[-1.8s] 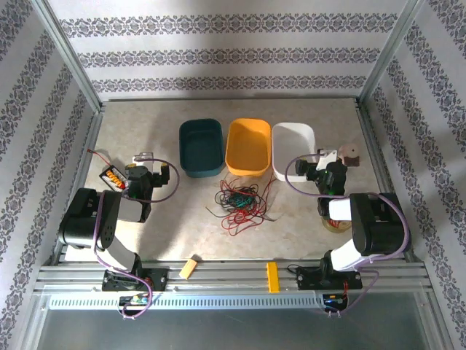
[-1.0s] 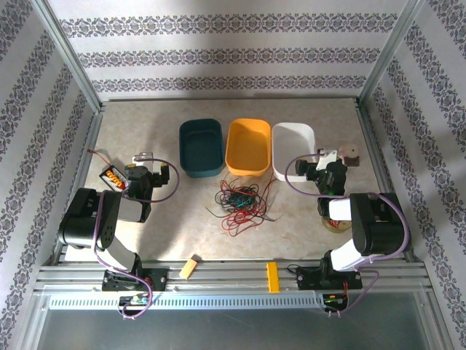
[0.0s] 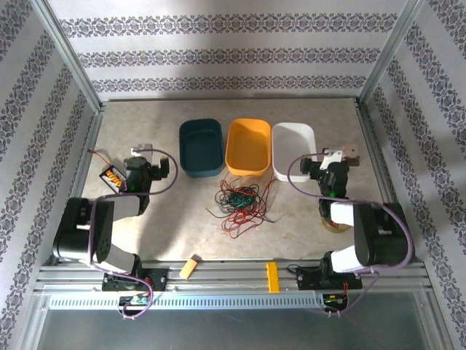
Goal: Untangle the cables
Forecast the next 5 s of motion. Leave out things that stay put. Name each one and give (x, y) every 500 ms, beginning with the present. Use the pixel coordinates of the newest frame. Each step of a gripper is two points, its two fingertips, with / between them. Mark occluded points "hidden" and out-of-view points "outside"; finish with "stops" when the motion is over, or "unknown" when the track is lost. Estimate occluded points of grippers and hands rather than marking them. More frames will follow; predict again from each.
robot's left gripper: (136, 159)/(161, 158) (143, 158)/(169, 156) (195, 173)/(219, 176) (209, 177)/(232, 183) (212, 179)/(235, 186) (205, 177)/(229, 183) (211, 179)/(233, 186) stops
robot's right gripper: (308, 155)/(333, 157) (288, 144)/(312, 144) (246, 191)/(256, 188) (248, 204)/(258, 199) (259, 193)/(270, 191) (244, 192)/(253, 189) (259, 193)/(270, 192) (262, 205)/(271, 205) (260, 201)/(268, 200) (273, 195)/(276, 195) (285, 190)/(285, 190)

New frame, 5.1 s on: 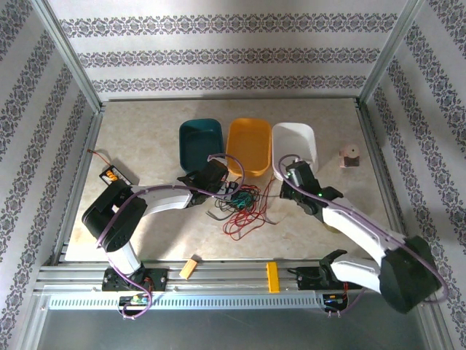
black cable: (255, 195) (268, 191) (272, 190) (271, 191) (269, 190) (278, 185) (293, 178) (309, 183) (333, 177) (338, 132) (337, 103)
black cable: (240, 196) (248, 196) (254, 196) (254, 196) (253, 195) (249, 193) (246, 191) (243, 189) (240, 188) stops
black cable: (242, 205) (249, 206) (255, 206) (255, 206) (253, 205) (249, 203) (245, 201) (243, 199) (239, 197) stops
tangle of red, green and black cables: (243, 206) (249, 208) (255, 209) (255, 209) (253, 208) (249, 206) (246, 205) (243, 204) (239, 202) stops
robot's left gripper: (208, 180)/(231, 187) (205, 182)/(228, 190) (212, 178)/(234, 189) (243, 187)/(260, 206) (240, 186)/(256, 202) (230, 191)/(245, 203) (224, 189)/(241, 200) (221, 188)/(238, 197) (213, 187)/(231, 195) stops
robot's right gripper: (290, 184)/(290, 184) (321, 164)/(321, 164) (315, 164)/(315, 164) (311, 166)/(311, 166) (308, 166)/(308, 166) (323, 166)/(323, 166) (349, 161)/(349, 161) (371, 164)/(371, 164) (398, 159)/(398, 159) (364, 116)/(364, 116) (367, 66)/(367, 66)

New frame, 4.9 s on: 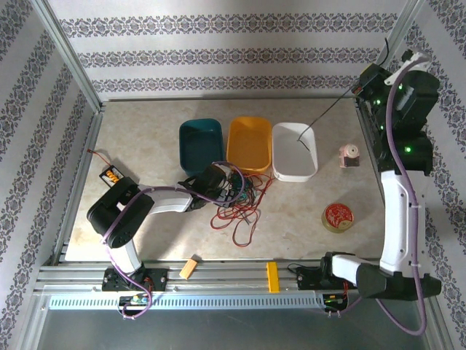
black cable: (341, 98) (321, 122) (301, 147) (293, 155) stops
black cable: (240, 188) (240, 188) (240, 188) (240, 188) (240, 188) (240, 188) (240, 188) (240, 188) (243, 188) (255, 188) (270, 189)
black cable: (239, 197) (239, 197) (239, 197) (239, 197) (239, 197) (239, 197) (239, 197) (239, 197) (240, 196) (244, 195) (251, 195)
robot's right gripper: (371, 68)/(371, 68) (317, 117)/(317, 117) (305, 143)/(305, 143) (296, 139)/(308, 143) (267, 158)/(280, 160) (258, 175)/(271, 175) (246, 185)/(258, 183) (252, 183)/(259, 182) (258, 181)/(258, 181) (299, 177)/(299, 177) (339, 177)/(339, 177)

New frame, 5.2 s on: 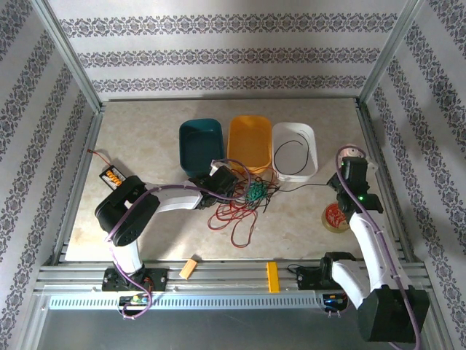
black cable: (277, 189) (271, 189) (269, 190) (269, 190) (279, 182) (293, 167) (308, 156) (318, 141) (326, 122) (339, 91) (329, 104)
robot's left gripper: (203, 183)/(225, 190) (209, 186)/(231, 196) (239, 168)/(258, 182) (241, 176)/(258, 186) (237, 179)/(254, 189) (236, 179)/(253, 189) (232, 184)/(249, 194) (231, 184)/(248, 194) (227, 183)/(248, 195) stops
robot's right gripper: (346, 178)/(346, 179) (316, 179)/(316, 179) (306, 182)/(306, 182) (310, 179)/(310, 179) (329, 159)/(329, 159) (346, 122)/(346, 122) (374, 102)/(374, 102) (387, 87)/(387, 87) (393, 37)/(393, 37) (371, 40)/(371, 40) (360, 44)/(360, 44)

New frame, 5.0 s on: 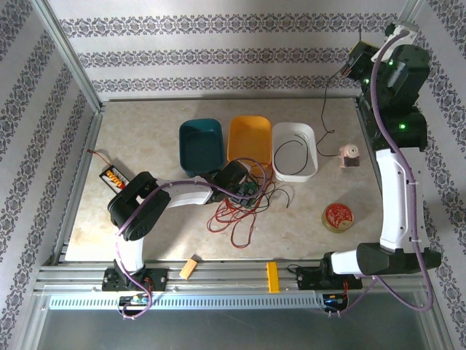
black cable: (329, 104) (315, 107) (305, 116) (300, 134) (296, 152) (295, 157) stops
robot's right gripper: (359, 45)/(359, 45) (367, 25)/(367, 25) (337, 58)/(337, 58) (313, 139)/(313, 139) (309, 141)/(309, 141) (308, 129)/(308, 129) (289, 133)/(302, 136) (288, 138)/(302, 143) (262, 192)/(276, 192) (262, 202)/(274, 202) (270, 189)/(278, 190)

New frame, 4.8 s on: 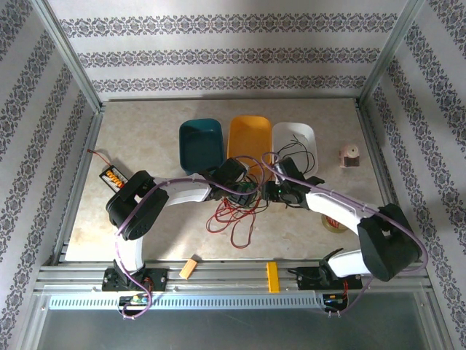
black cable: (294, 157) (294, 157) (296, 156) (305, 155) (315, 157) stops
black cable: (296, 156) (296, 156) (297, 155) (307, 155) (317, 158) stops
black cable: (252, 198) (252, 198) (258, 198) (272, 199) (299, 199) (322, 191) (345, 156) (352, 120) (326, 151) (319, 158) (311, 159)
white plastic bin: (294, 152) (294, 152) (296, 151) (305, 151) (313, 154) stops
robot's right gripper: (265, 192)/(277, 193) (268, 192)/(275, 193) (271, 189)/(271, 189) (319, 176)/(319, 176) (342, 172)/(342, 172) (388, 165)/(388, 165) (393, 113)/(393, 113) (400, 76)/(400, 77) (357, 132)/(357, 132) (361, 139)/(362, 139) (347, 137)/(347, 138)

